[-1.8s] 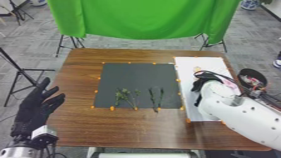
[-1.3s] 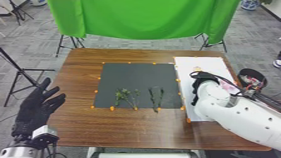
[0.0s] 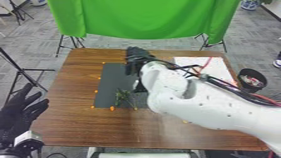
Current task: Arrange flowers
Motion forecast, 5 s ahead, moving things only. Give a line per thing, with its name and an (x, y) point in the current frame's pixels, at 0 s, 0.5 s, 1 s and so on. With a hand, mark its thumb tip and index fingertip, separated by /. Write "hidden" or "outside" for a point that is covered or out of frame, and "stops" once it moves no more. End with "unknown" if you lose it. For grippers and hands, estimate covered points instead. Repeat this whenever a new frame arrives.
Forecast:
left hand: (30, 84)/(41, 93) (31, 77)/(42, 87) (34, 71)/(45, 81) (36, 65)/(47, 75) (37, 64)/(48, 74) (38, 66)/(49, 76) (30, 78)/(43, 87) (37, 81)/(47, 90) (41, 82)/(51, 91) (45, 81)/(55, 91) (48, 81)/(58, 90)
right hand: (128, 74)/(133, 72) (100, 88)/(105, 85) (99, 93)/(103, 90) (104, 96)/(109, 93) (105, 96)/(110, 93) (103, 96)/(110, 92) (96, 87)/(105, 82) (147, 65)/(159, 65) (172, 68)/(184, 68) (190, 77)/(201, 76) (204, 85)/(214, 83)

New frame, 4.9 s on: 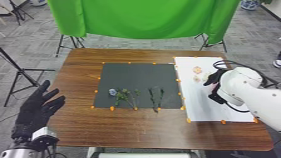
pink rose: (212, 84) (212, 84) (213, 86) hidden hidden hidden hidden hidden hidden hidden (117, 86)
left hand: (48, 81)/(58, 90) (49, 81)/(59, 90) (50, 81)/(60, 90) (48, 81)/(58, 90) (45, 82)/(55, 91) (42, 82)/(53, 91) (42, 81)/(53, 90) (46, 72)/(56, 81) (49, 66)/(59, 76) (51, 66)/(61, 77) (50, 72)/(60, 82)
right hand: (204, 85)/(214, 83) (207, 85)/(216, 83) (208, 89)/(215, 86) (202, 85)/(209, 83) (195, 78)/(201, 76) (171, 74)/(176, 72) (129, 75)/(134, 73) (119, 84)/(124, 82) (118, 85)/(123, 83) (115, 85)/(121, 84) (111, 85)/(120, 82)

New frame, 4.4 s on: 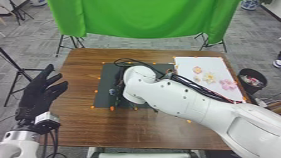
left hand: (51, 65)/(61, 75) (50, 71)/(60, 81) (50, 75)/(60, 85) (52, 78)/(62, 88) (54, 81)/(64, 90) (56, 83)/(66, 92) stops
right hand: (116, 86)/(122, 84) (112, 85)/(120, 82) (121, 83)/(132, 80) (153, 79)/(163, 77) (184, 75)/(194, 74) (205, 75)/(215, 73) (209, 79)/(220, 77) (214, 84)/(225, 81) (219, 87)/(229, 83) (222, 87)/(230, 85) (210, 87)/(217, 85)

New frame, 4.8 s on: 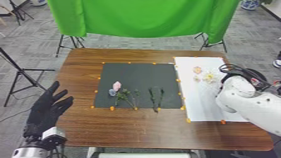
pink lily: hidden hidden hidden (132, 81) hidden hidden hidden (126, 93) stops
left hand: (57, 82)/(67, 91) (55, 83)/(65, 92) (54, 84)/(63, 93) (55, 83)/(64, 92) (59, 78)/(68, 88) (61, 77)/(70, 86) (61, 76)/(71, 86) (61, 77)/(70, 87) (58, 79)/(68, 89) (56, 79)/(66, 88) (55, 78)/(65, 88)
right hand: (223, 88)/(230, 86) (186, 87)/(192, 84) (150, 86)/(155, 82) (127, 87)/(132, 84) (120, 92)/(126, 89) (122, 94)/(128, 90) (122, 94)/(128, 91) (122, 94)/(129, 91) (121, 93)/(130, 88) (150, 82)/(159, 79) (180, 71)/(189, 69)

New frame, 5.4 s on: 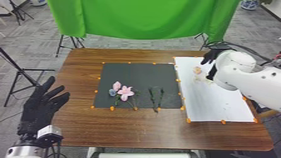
right hand: (202, 64)/(210, 62) (195, 75)/(203, 73) (193, 82)/(200, 79) (192, 83)/(199, 80) (192, 83)/(198, 81) (192, 82)/(197, 79) (181, 71)/(187, 70) (149, 73)/(154, 72) (139, 85)/(144, 83) (134, 90)/(139, 89) (134, 91)/(139, 90)

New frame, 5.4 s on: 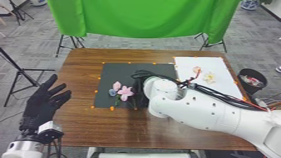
pale yellow flower: (209, 78) (209, 78) (209, 78) hidden hidden (209, 78) hidden hidden hidden hidden (158, 79)
left hand: (55, 75)/(65, 85) (54, 78)/(65, 88) (50, 81)/(61, 90) (53, 82)/(64, 91) (55, 82)/(65, 91) (58, 80)/(68, 90) (58, 81)/(68, 90) (58, 81)/(68, 90) (56, 81)/(66, 90) (55, 81)/(65, 90) (54, 81)/(64, 90)
right hand: (133, 92)/(139, 90) (134, 88)/(141, 88) (137, 86)/(144, 83) (167, 69)/(175, 68) (195, 67)/(203, 65) (205, 72)/(214, 70) (205, 78)/(212, 75) (205, 83)/(210, 80) (186, 84)/(192, 80) (168, 84)/(173, 81) (157, 85)/(162, 81)

